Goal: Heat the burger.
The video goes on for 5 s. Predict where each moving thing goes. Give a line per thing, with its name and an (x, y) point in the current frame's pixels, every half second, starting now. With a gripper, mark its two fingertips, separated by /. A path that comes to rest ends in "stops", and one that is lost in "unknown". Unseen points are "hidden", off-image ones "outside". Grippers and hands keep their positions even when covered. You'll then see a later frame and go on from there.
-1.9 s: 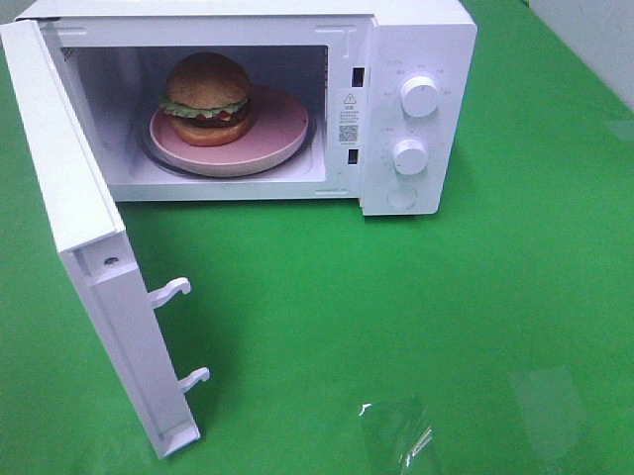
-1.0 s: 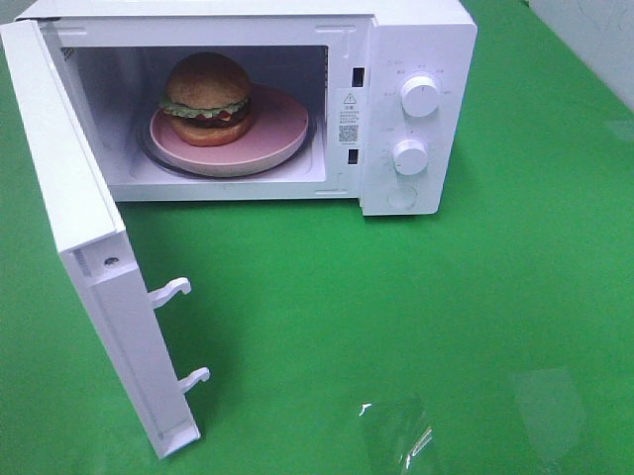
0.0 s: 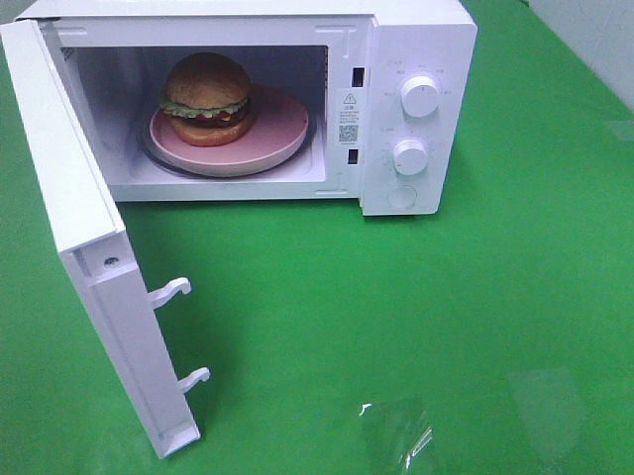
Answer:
white microwave door: (91, 222) (91, 222) (91, 222) (91, 222) (91, 222) (91, 222) (91, 222) (105, 218) (155, 194) (196, 150) (206, 132)
left gripper: outside outside outside outside outside outside outside outside (91, 153)/(89, 209) (163, 145)/(168, 200) (223, 142)/(235, 193)

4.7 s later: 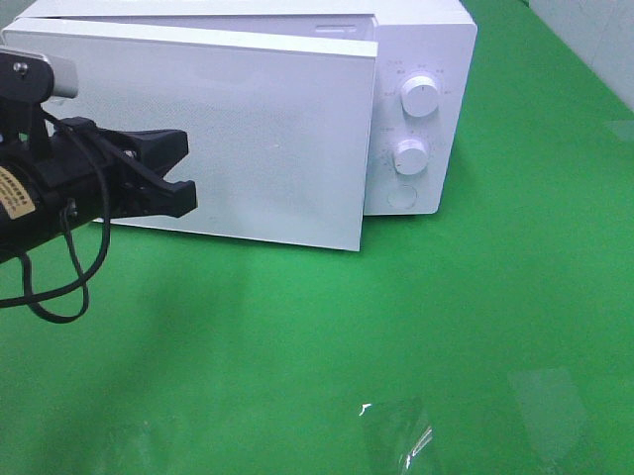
white microwave door: (206, 136) (205, 130) (205, 127) (205, 127) (205, 126) stops
left gripper: (186, 142)/(194, 196) (242, 142)/(256, 192) (290, 138)/(309, 185) (320, 130)/(344, 172) (339, 119)/(365, 156) (363, 123)/(390, 158) (372, 121)/(399, 156) (362, 122)/(390, 156) (369, 160)/(400, 197) (375, 228)/(369, 272) (253, 238)/(273, 277)

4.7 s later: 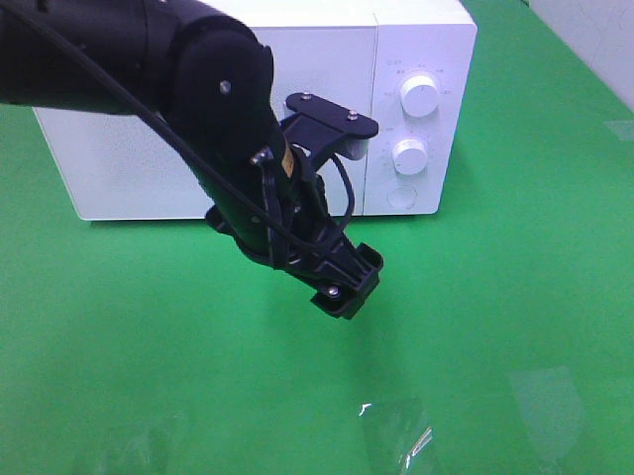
left gripper: (377, 260)/(355, 307) (144, 218)/(202, 250) (4, 193)/(111, 217) outside outside outside outside outside outside outside outside

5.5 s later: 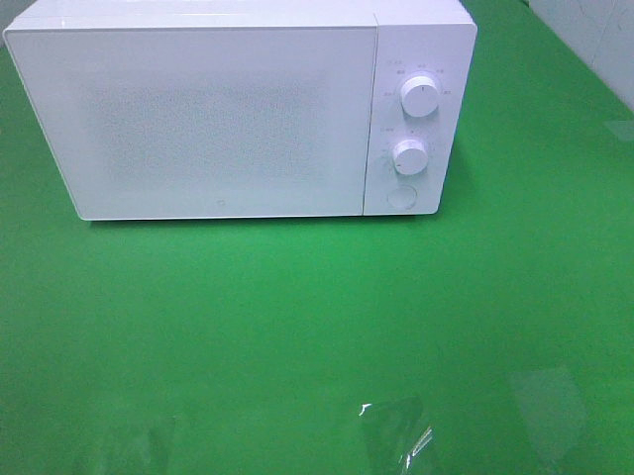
right gripper: outside outside outside (601, 107)/(632, 111) (531, 128)/(586, 132) (461, 149)/(539, 152) (412, 164)/(496, 166) (392, 156)/(472, 158) (372, 148)/(448, 150) (379, 150)/(441, 152) (385, 151)/(433, 153)

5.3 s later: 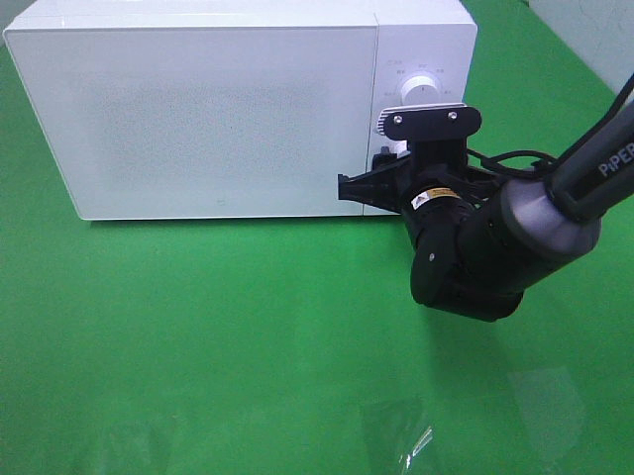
right gripper: (388, 152)/(429, 154) (392, 149)/(427, 161) (406, 141)/(413, 172) (410, 139)/(409, 174) (407, 135)/(411, 176) (400, 127)/(416, 181) (392, 119)/(421, 185) (385, 155)/(432, 189) (370, 207)/(419, 199) (408, 263)/(459, 225) (558, 289)/(628, 230)

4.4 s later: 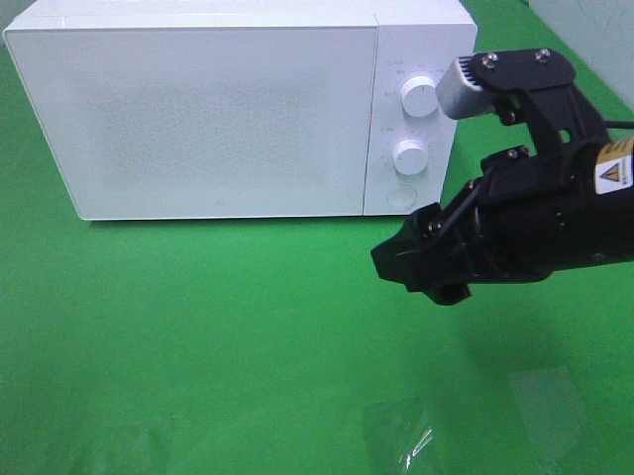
right gripper: (373, 257)/(420, 224) (546, 287)/(615, 229) outside outside outside outside outside outside outside outside outside

